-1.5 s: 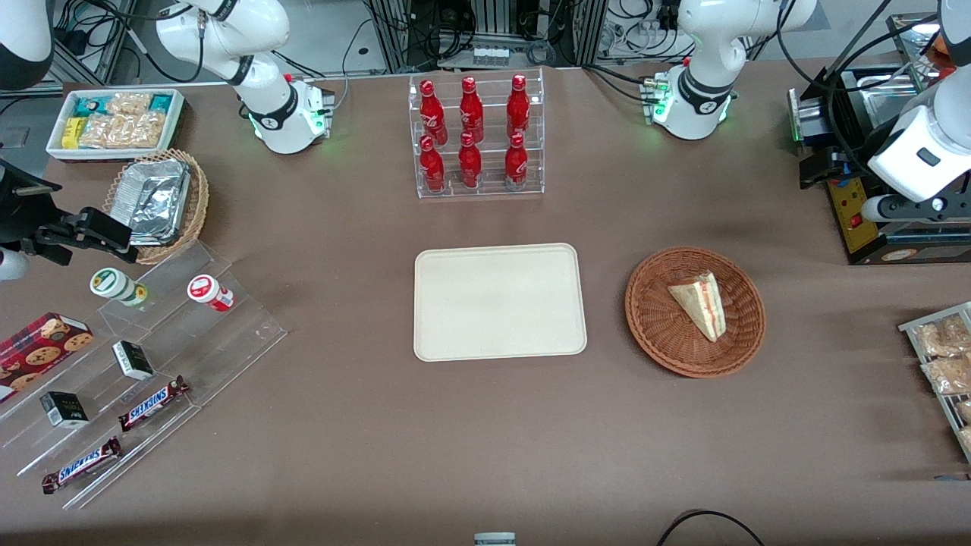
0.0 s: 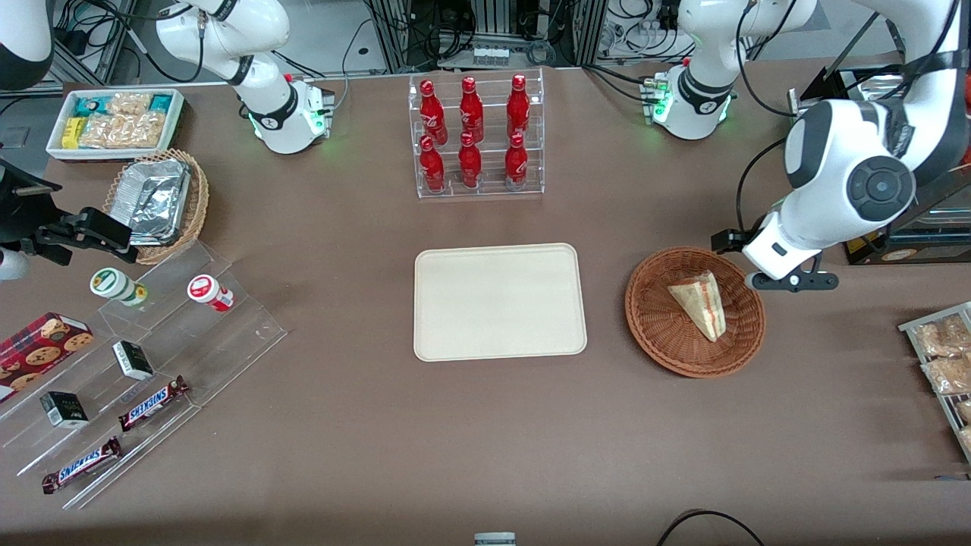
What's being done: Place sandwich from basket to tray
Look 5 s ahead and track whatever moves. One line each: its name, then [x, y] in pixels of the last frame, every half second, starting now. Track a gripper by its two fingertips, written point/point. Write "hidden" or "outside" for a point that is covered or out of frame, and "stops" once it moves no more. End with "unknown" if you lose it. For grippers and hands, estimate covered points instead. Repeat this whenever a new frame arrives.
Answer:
wrapped triangular sandwich: [699, 303] [699, 303] [699, 303] [699, 303] [699, 303] [699, 304] [673, 304] [628, 302] [589, 303] [557, 309] [525, 315]
gripper: [721, 250]/[769, 249] [707, 267]/[751, 256] [703, 281]/[739, 260] [691, 291]/[724, 268] [683, 299]/[715, 277] [689, 294]/[702, 284] [694, 273]/[700, 270] [638, 255]/[644, 253] [571, 269]/[577, 267] [517, 280]/[523, 279] [503, 289]/[509, 288]

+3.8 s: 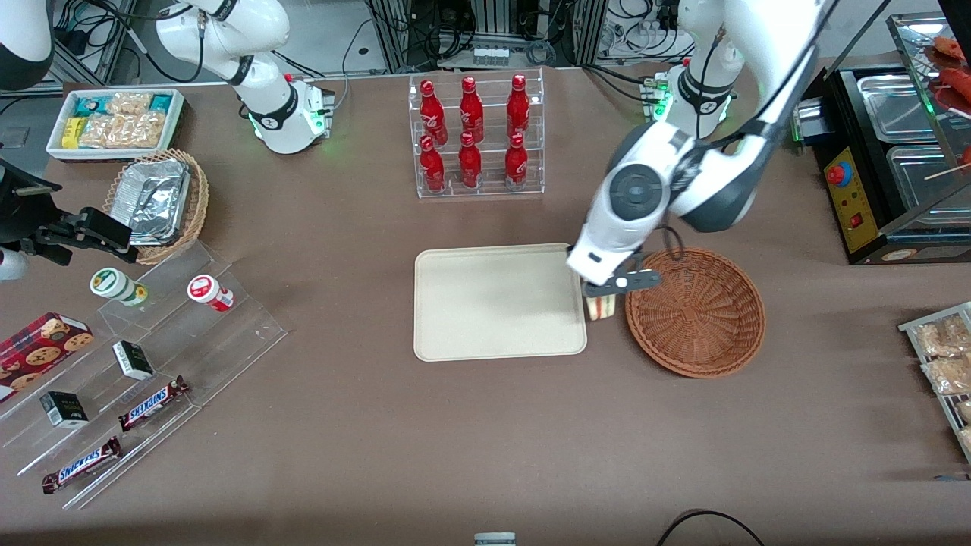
wrapped triangular sandwich: [601, 300] [569, 307] [537, 313] [508, 317] [502, 310] [502, 308] [500, 302] stops
gripper: [595, 262]/[601, 261] [531, 273]/[537, 271] [505, 287]/[511, 286] [503, 287]/[509, 285] [496, 277]/[502, 276] [484, 281]/[507, 276] [491, 278]/[536, 270] [556, 276]/[604, 265] [618, 282]/[669, 272] [652, 263]/[705, 257] [726, 218]/[784, 217]

